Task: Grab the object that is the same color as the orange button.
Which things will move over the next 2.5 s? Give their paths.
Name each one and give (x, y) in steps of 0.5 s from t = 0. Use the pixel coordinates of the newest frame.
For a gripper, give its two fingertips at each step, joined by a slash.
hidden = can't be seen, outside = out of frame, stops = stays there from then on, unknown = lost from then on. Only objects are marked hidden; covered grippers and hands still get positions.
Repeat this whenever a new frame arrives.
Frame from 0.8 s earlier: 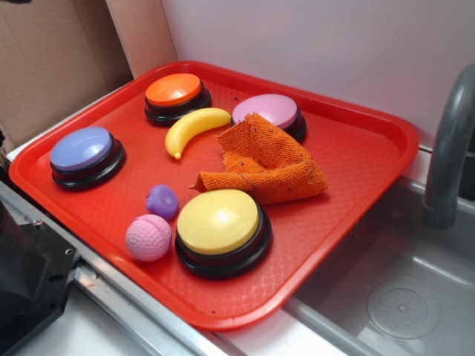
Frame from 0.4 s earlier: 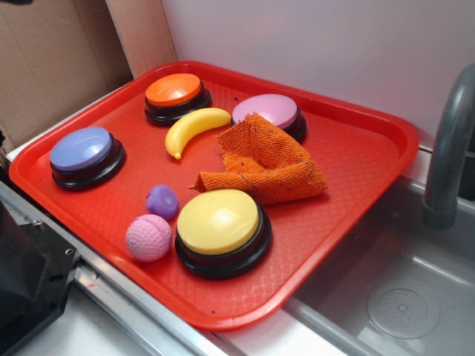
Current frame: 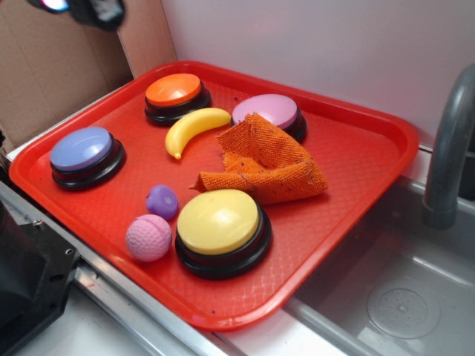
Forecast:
orange cloth: (264, 163) (264, 163) (264, 164) (263, 163) (236, 147) (168, 73)
robot's right gripper: (81, 22)/(124, 35) (219, 107)/(266, 134) (275, 175)/(315, 210) (280, 179)/(313, 206) (255, 155)/(271, 167) (175, 39)/(187, 42)

